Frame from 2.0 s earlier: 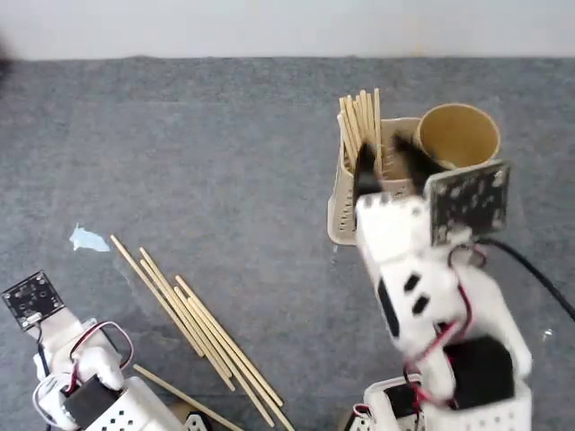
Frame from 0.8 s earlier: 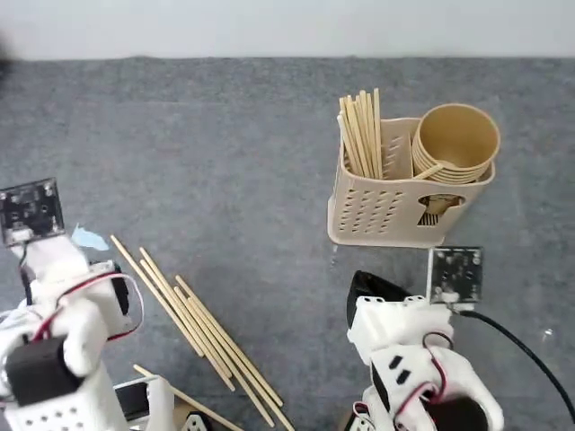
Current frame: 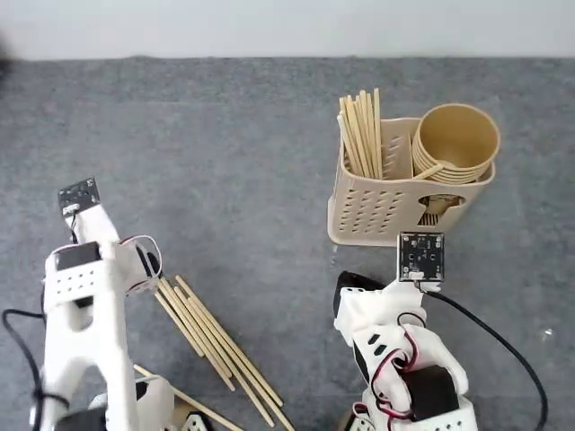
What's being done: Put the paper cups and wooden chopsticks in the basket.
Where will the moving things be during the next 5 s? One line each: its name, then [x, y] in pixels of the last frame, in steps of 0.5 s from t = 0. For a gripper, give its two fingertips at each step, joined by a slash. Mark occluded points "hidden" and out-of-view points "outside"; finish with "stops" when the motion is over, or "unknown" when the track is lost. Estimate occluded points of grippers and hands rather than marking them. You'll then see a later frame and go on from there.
wooden chopstick: [156, 295] [157, 295] [175, 305] [206, 299] [205, 228] [237, 150] [282, 113] [328, 86] [357, 121] [363, 158] [361, 158]
wooden chopstick: [186, 312] [186, 312] [191, 312] [210, 299] [217, 251] [246, 172] [289, 131] [333, 102] [373, 147] [395, 186] [395, 186]
wooden chopstick: [188, 325] [188, 325] [193, 328] [203, 328] stops
wooden chopstick: [229, 340] [229, 340] [231, 340] [245, 330] stops
left gripper: [128, 281]/[160, 269] [137, 281]/[168, 270] [159, 276]/[178, 269] [181, 251]/[191, 247] [184, 182]/[193, 180] [218, 94]/[229, 90] [259, 48]/[272, 46] [300, 14]/[314, 13] [336, 25]/[360, 26] [333, 69]/[367, 72] [265, 153]/[293, 151]
right gripper: [342, 273]/[349, 272] [342, 273]/[349, 272] [342, 273]/[349, 272] [342, 273]/[349, 272] [342, 273]/[349, 272] [342, 272]/[348, 271] [338, 272]/[344, 271] [333, 274]/[339, 272] stops

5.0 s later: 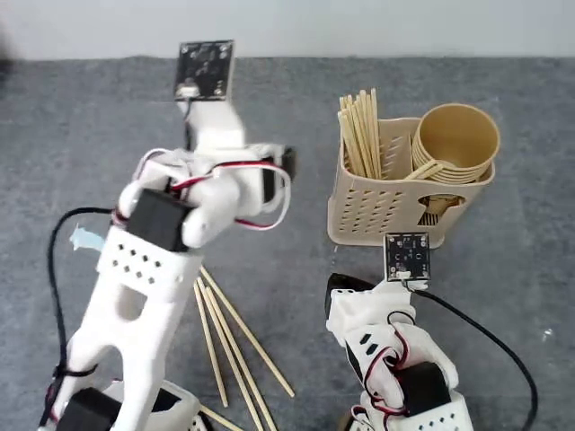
wooden chopstick: [205, 328] [205, 328] [205, 328] [205, 328] [204, 329] [202, 327] [195, 315] [192, 311] stops
wooden chopstick: [230, 355] [230, 355] [230, 355] [230, 355] [216, 355] [196, 353] [213, 300] [253, 206] [305, 97] [362, 132] [387, 184]
wooden chopstick: [245, 329] [245, 329] [245, 329] [246, 329] [263, 332] [294, 341] [317, 363] [322, 371] stops
wooden chopstick: [243, 364] [243, 364] [243, 364] [243, 364] [229, 364] [210, 362] [242, 345] [250, 340] [239, 343] stops
left gripper: [265, 153]/[293, 151] [190, 247]/[225, 246] [186, 294]/[235, 293] [193, 314]/[236, 312] [198, 315]/[225, 313] [198, 308]/[211, 308] [199, 244]/[210, 242] [225, 139]/[237, 136] [276, 36]/[288, 34] [309, 30]/[341, 26] [272, 80]/[308, 75]
right gripper: [331, 275]/[337, 274] [331, 275]/[337, 274] [331, 275]/[337, 274] [331, 275]/[337, 274] [331, 275]/[337, 274] [331, 275]/[337, 274] [331, 275]/[337, 274] [331, 275]/[337, 274] [331, 275]/[337, 274] [331, 275]/[337, 274] [342, 269]/[349, 268]

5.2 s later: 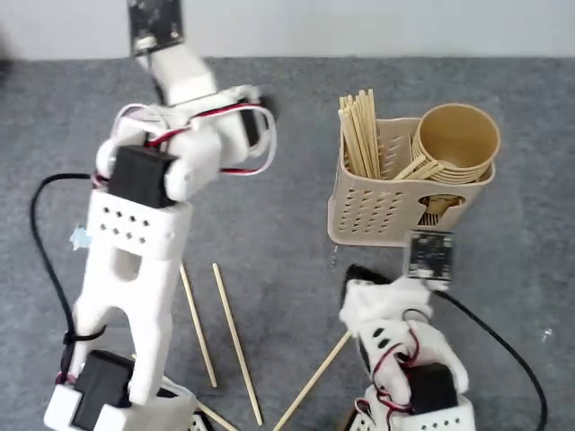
wooden chopstick: [192, 311] [192, 311] [192, 311] [192, 311] [195, 310] [196, 309] [184, 309] [171, 309] [157, 309] [152, 309] [152, 309]
wooden chopstick: [237, 344] [237, 344] [237, 344] [237, 344] [237, 345] [222, 347] [200, 349] [200, 347] [201, 344] stops
left gripper: [243, 101]/[273, 97] [174, 217]/[208, 214] [162, 264]/[205, 264] [167, 280]/[226, 281] [179, 295]/[224, 296] [185, 288]/[207, 288] [183, 284]/[197, 285] [183, 283]/[199, 285] [184, 282]/[200, 285] [185, 282]/[219, 283] [193, 283]/[206, 283]
right gripper: [349, 266]/[357, 265] [372, 256]/[378, 255] stops

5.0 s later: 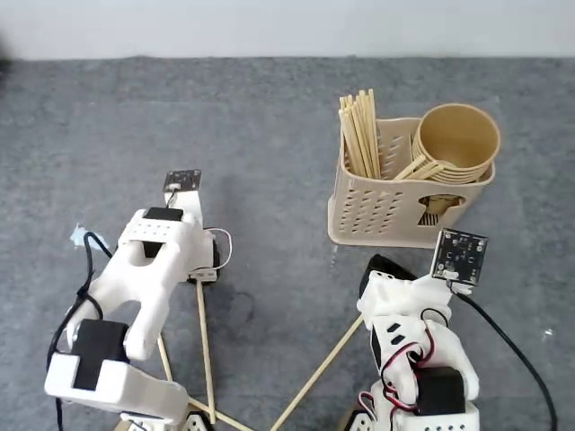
wooden chopstick: [152, 309] [152, 309] [152, 309] [152, 309] [152, 309] [152, 309] [152, 309] [152, 309] [152, 309] [155, 309] [181, 259]
wooden chopstick: [205, 343] [210, 324] [249, 217] [298, 144] [340, 100] [351, 158] stops
left gripper: [193, 283]/[206, 283] [198, 264]/[209, 264] [235, 157]/[246, 155] [276, 72]/[287, 70] [313, 17]/[328, 13] [304, 75]/[335, 69] [185, 133]/[218, 126] [111, 217]/[147, 209] [132, 265]/[166, 259] [139, 264]/[151, 262] [163, 210]/[175, 207]

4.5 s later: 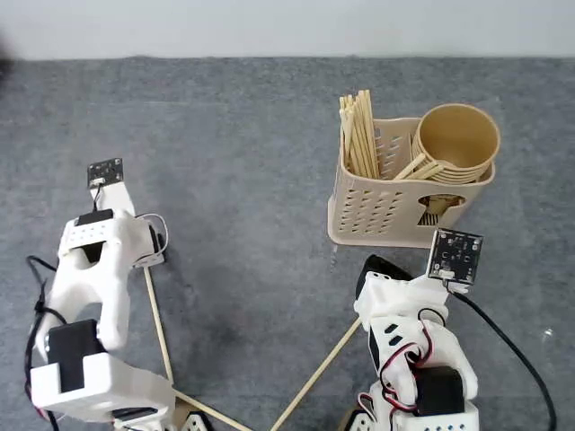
wooden chopstick: [155, 309] [181, 259] [208, 209] [245, 175] [297, 164] [349, 153] [366, 162] [375, 176] [380, 184] stops
left gripper: [139, 264]/[151, 262] [163, 210]/[175, 207] [187, 156]/[199, 152] [219, 115]/[235, 111] [262, 92]/[288, 88] [305, 69]/[341, 66] [246, 145]/[281, 137] [161, 246]/[194, 232] [107, 323]/[137, 304] [105, 333]/[133, 315] [105, 331]/[133, 313]

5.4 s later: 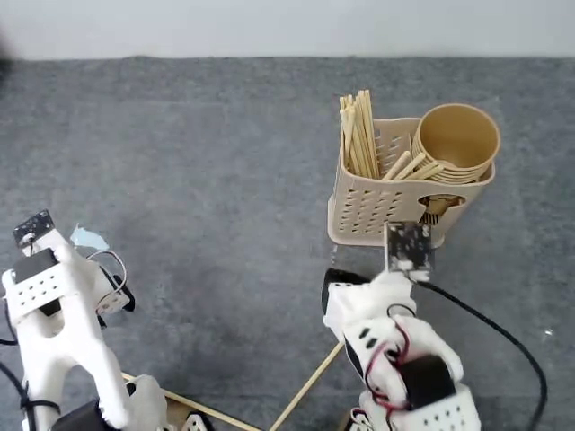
wooden chopstick: [319, 371] [319, 371] [319, 371] [319, 371] [323, 371] [333, 372] [337, 366] [332, 349] [323, 296] [341, 171] [372, 100]
left gripper: [103, 328]/[131, 310] [105, 329]/[133, 312] [107, 330]/[134, 313] [109, 333]/[136, 316] [109, 333]/[136, 316] [109, 333]/[136, 316] [109, 333]/[136, 316] [109, 333]/[136, 316] [109, 333]/[136, 316] [117, 303]/[149, 286] [117, 303]/[150, 286]
right gripper: [327, 270]/[334, 269] [327, 312]/[346, 307] [332, 326]/[360, 319] [333, 330]/[365, 321] [335, 333]/[363, 324] [337, 330]/[356, 326] [332, 319]/[344, 317] [315, 295]/[327, 293] [309, 238]/[320, 235] [333, 127]/[349, 124] [376, 50]/[392, 50]

